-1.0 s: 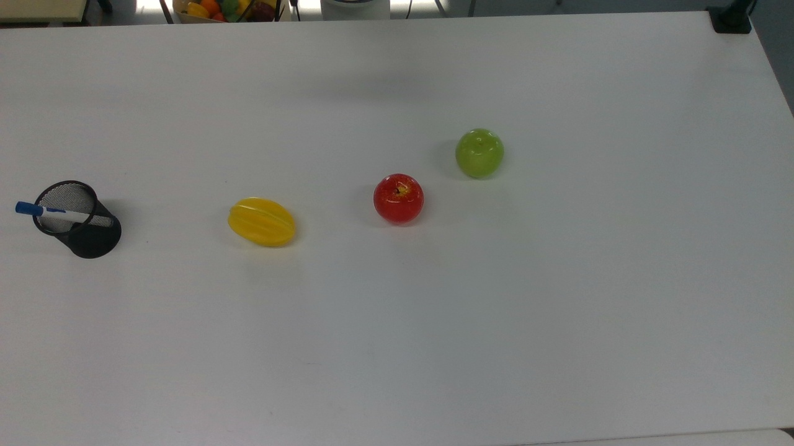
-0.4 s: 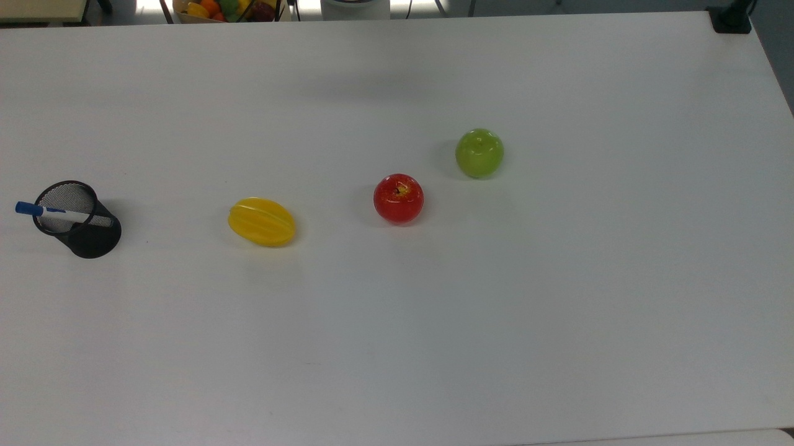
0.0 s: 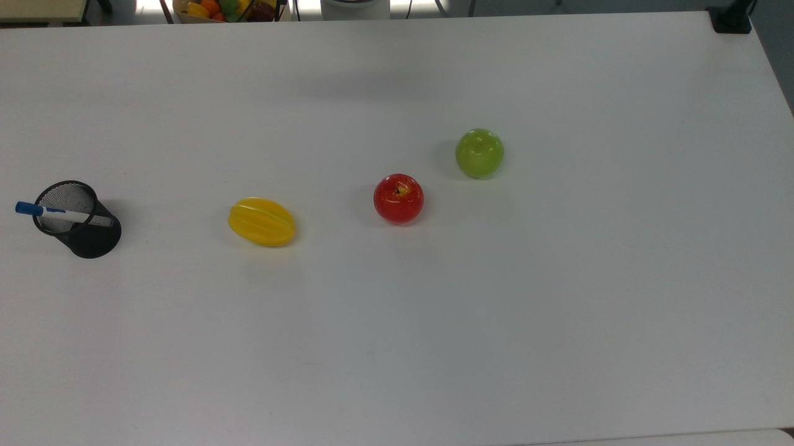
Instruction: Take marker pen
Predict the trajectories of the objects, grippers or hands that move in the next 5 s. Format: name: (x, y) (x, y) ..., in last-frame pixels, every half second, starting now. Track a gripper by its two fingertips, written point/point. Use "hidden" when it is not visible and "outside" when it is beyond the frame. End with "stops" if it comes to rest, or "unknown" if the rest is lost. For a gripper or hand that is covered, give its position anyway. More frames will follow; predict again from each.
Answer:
gripper: outside/(283, 1) outside/(286, 1) outside (203, 15)/(273, 20) (165, 69)/(231, 80) (64, 117)/(122, 139) outside/(34, 175) outside/(4, 199) outside/(19, 219) (13, 212)/(25, 223) (18, 216)/(24, 222)

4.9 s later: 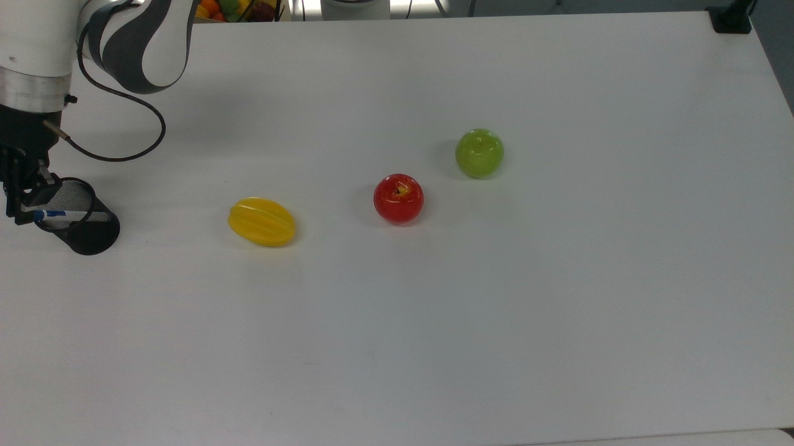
blue and white marker pen: (62, 216) (60, 214) (27, 192) (118, 163) (256, 128) (324, 130) (340, 128) (344, 110) (345, 105) (347, 118) (351, 118)
gripper: (18, 216)/(24, 222) (14, 215)/(21, 221) outside (63, 173)/(74, 177) (232, 154)/(244, 155) (322, 166)/(333, 165) (337, 172)/(347, 170) (342, 130)/(352, 128) (342, 140)/(351, 138) (327, 149)/(357, 145) (313, 145)/(364, 142)

